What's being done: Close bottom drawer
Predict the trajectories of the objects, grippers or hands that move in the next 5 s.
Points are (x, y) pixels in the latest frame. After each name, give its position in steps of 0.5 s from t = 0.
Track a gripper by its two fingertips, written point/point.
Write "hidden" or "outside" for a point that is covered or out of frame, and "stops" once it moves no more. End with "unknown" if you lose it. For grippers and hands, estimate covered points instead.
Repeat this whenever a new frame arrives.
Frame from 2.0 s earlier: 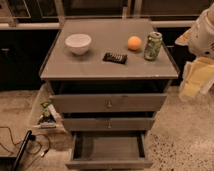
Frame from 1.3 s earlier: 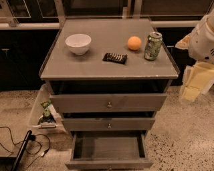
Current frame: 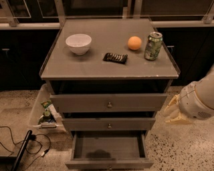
robot gripper: (164, 114)/(165, 122) (162, 119)/(164, 124) (159, 132)/(160, 136) (154, 141)/(155, 144) (151, 144)/(152, 148) (149, 148)/(150, 152) (144, 158)/(145, 161) (142, 161)/(143, 164) (139, 164)/(140, 167) (136, 165)/(137, 168) (134, 165)/(135, 168)

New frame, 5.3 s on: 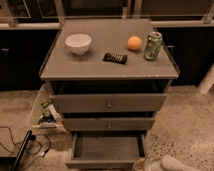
gray wooden drawer: (109, 150) (109, 149) (109, 149) (109, 148) (109, 146) (109, 142) (109, 140) (109, 139) (109, 138) (109, 136) (109, 136)
robot gripper: (133, 165)/(134, 168) (134, 165)/(135, 167) (134, 165)/(135, 167) (134, 163)/(134, 170) (135, 158)/(134, 168) (136, 151)/(134, 163) (136, 148)/(135, 160) (137, 145)/(136, 157) (137, 142)/(137, 158) (138, 139)/(138, 162) (142, 137)/(140, 164)

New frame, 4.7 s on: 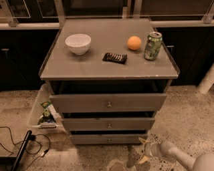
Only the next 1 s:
robot gripper: (139, 138)/(138, 163) (145, 138)/(143, 166) (154, 142)/(150, 170)

